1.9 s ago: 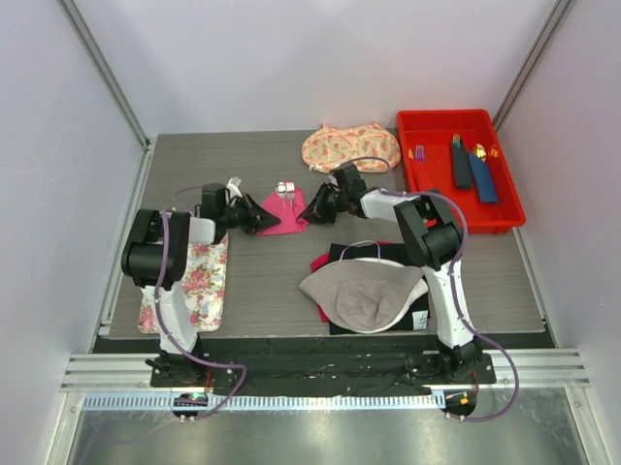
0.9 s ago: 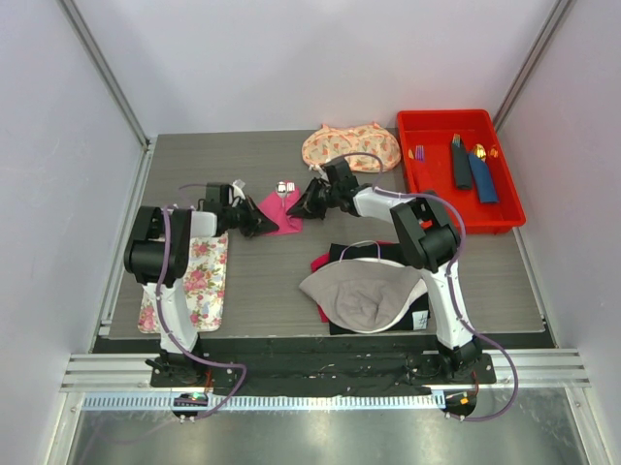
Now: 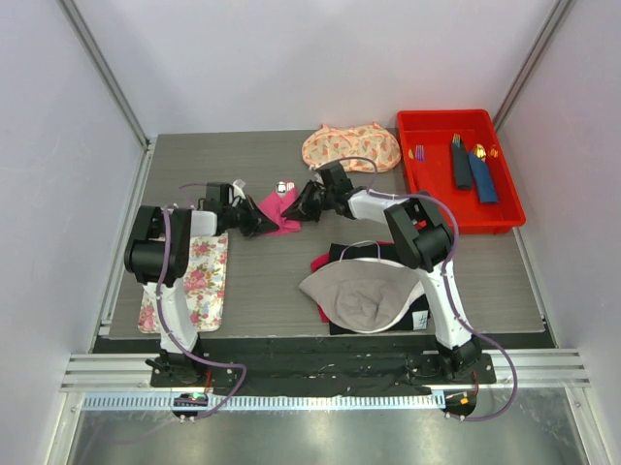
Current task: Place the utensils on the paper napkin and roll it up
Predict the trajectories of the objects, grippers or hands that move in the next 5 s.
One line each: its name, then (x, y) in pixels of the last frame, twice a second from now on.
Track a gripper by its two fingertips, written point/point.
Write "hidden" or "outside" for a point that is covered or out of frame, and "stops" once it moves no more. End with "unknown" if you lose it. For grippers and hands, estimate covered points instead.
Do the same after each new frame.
robot's left gripper: (278, 227)/(278, 227) (278, 227)/(278, 227) (278, 227)/(278, 226) (278, 227)/(279, 226) (272, 225)/(273, 224) (266, 218)/(270, 213) (256, 201)/(260, 193) (273, 193)/(275, 190) (276, 209)/(279, 206) (272, 216)/(273, 216) (272, 217)/(272, 216)
robot's right gripper: (284, 216)/(285, 216) (288, 213)/(288, 214) (281, 212)/(281, 213) (279, 219)/(280, 220) (280, 222)/(280, 222) (273, 211)/(280, 221) (272, 208)/(279, 220) (276, 215)/(279, 219) (276, 214)/(280, 220) (276, 215)/(280, 220) (283, 211)/(284, 211)

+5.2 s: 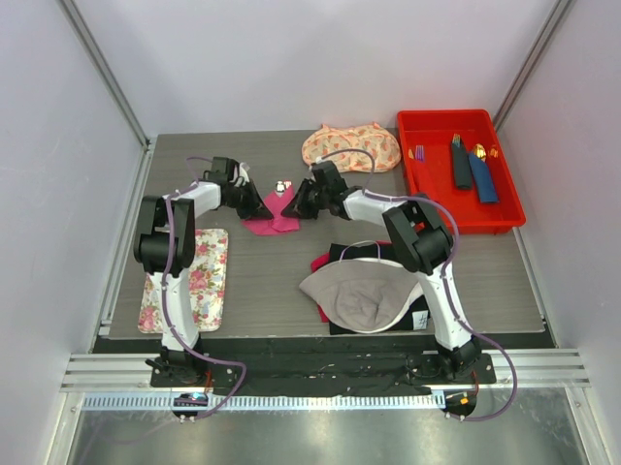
robot's left gripper: (272, 217)/(272, 216) (272, 214)/(274, 213) (281, 198)/(282, 197) (282, 210)/(282, 210) (281, 210)/(282, 210) (282, 212)/(283, 212) (284, 215)/(284, 215) (283, 215)/(284, 215) (282, 219)/(283, 219) stops
robot's right gripper: (283, 214)/(284, 215) (285, 219)/(285, 219) (284, 220)/(285, 220) (282, 221)/(284, 222) (283, 225)/(285, 226) (283, 229)/(285, 230) (284, 229)/(288, 231) (287, 231)/(290, 232) (284, 234)/(287, 235) (292, 201)/(295, 203) (289, 201)/(291, 202)

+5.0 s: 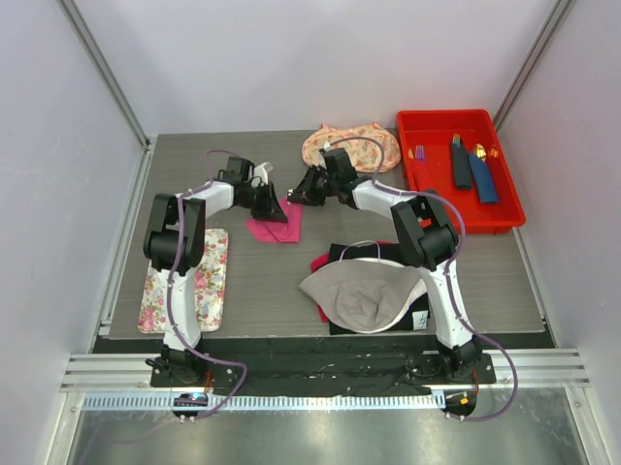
robot's left gripper: (287, 221)/(288, 221) (287, 221)/(288, 220) (285, 227)/(288, 226) (275, 229)/(283, 225) (244, 222)/(255, 216) (257, 221)/(268, 213) (268, 208)/(277, 201) (258, 218)/(265, 210) (257, 221)/(260, 218) (250, 223)/(258, 216) (258, 225)/(265, 218)
robot's right gripper: (289, 198)/(291, 200) (290, 210)/(291, 211) stops

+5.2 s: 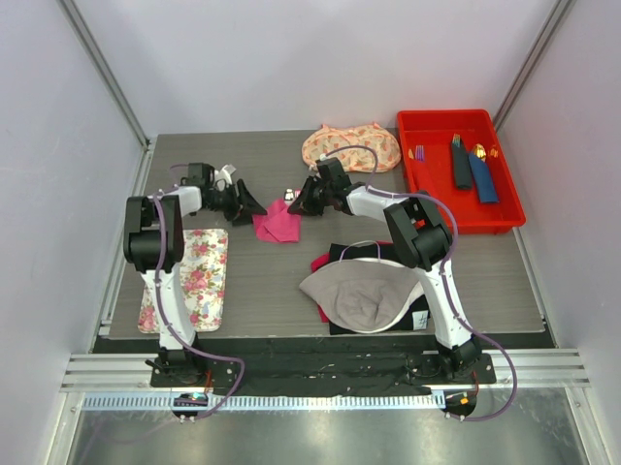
robot's left gripper: (259, 220)/(267, 213) (266, 214)/(274, 206) (264, 220)/(270, 213) (258, 230)/(264, 222) (258, 229)/(260, 226) (266, 213)/(266, 213) (296, 212)/(296, 212) (296, 222)/(297, 222) (294, 225)/(294, 225) (291, 230)/(291, 230) (290, 232)/(290, 232)

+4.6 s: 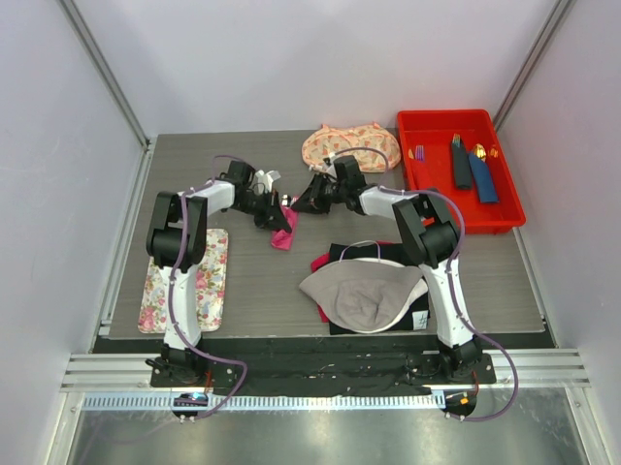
robot's left gripper: (290, 231)/(290, 231) (290, 232)/(291, 232) (292, 230)/(292, 230) (300, 229)/(300, 229) (302, 237)/(303, 237) (300, 237)/(302, 236) (300, 236)/(303, 234) (300, 236)/(303, 233) (294, 234)/(297, 230) (291, 230)/(293, 228) (289, 250)/(290, 250)
robot's right gripper: (291, 208)/(293, 210) (291, 215)/(292, 216) (291, 215)/(291, 216) (291, 215)/(291, 216) (291, 215)/(291, 216) (291, 214)/(296, 217) (298, 205)/(307, 212) (293, 218)/(298, 220) (298, 220)/(298, 220) stops

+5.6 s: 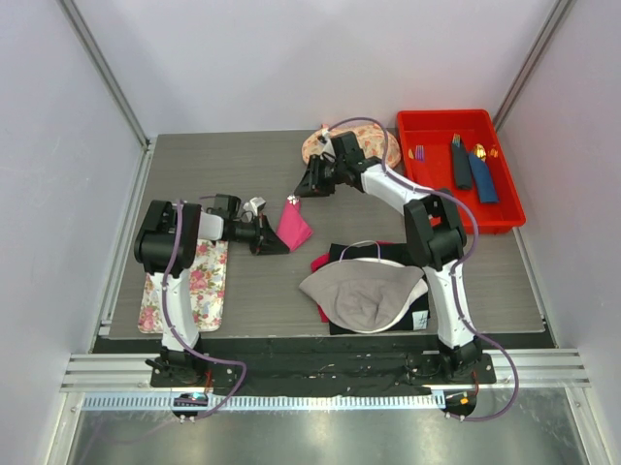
robot's left gripper: (288, 250)/(288, 250) (288, 250)/(288, 250) (286, 238)/(288, 235) (275, 228)/(280, 223) (281, 238)/(281, 237) (282, 225)/(285, 222) (279, 220)/(283, 215) (286, 216)/(288, 214) (291, 230)/(291, 230) stops
robot's right gripper: (294, 194)/(300, 196) (294, 224)/(295, 225) (297, 224)/(298, 224) (298, 221)/(299, 221) (297, 220)/(298, 220) (297, 218)/(297, 218) (297, 217)/(298, 217) (298, 217)/(298, 217) (296, 215)/(302, 215) (299, 199)/(313, 203) (292, 201)/(301, 203)

